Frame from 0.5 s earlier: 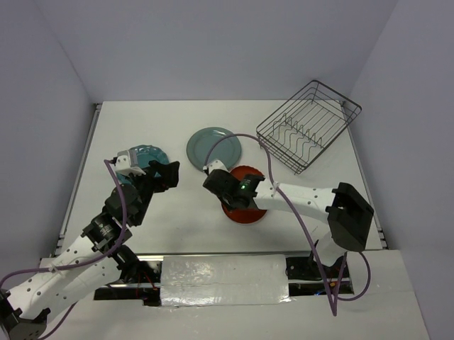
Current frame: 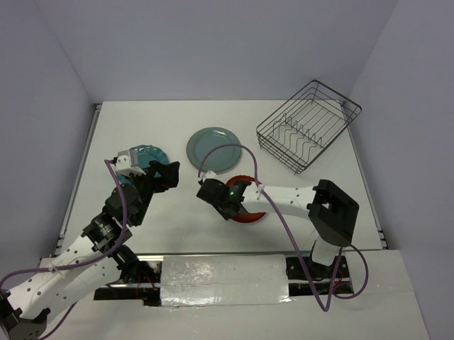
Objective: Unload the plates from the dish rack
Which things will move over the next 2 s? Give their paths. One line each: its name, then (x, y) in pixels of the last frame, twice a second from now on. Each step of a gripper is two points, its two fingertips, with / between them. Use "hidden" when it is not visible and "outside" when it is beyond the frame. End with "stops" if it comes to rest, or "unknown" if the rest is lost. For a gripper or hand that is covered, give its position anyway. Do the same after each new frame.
robot's left gripper: (157, 165)/(177, 161) (157, 165)/(178, 161) (159, 165)/(179, 162) (169, 164)/(190, 165) (173, 163)/(194, 165)
robot's right gripper: (230, 210)/(230, 210) (228, 214)/(231, 210) (226, 214)/(233, 208) (232, 187)/(256, 177) (273, 173)/(295, 170)

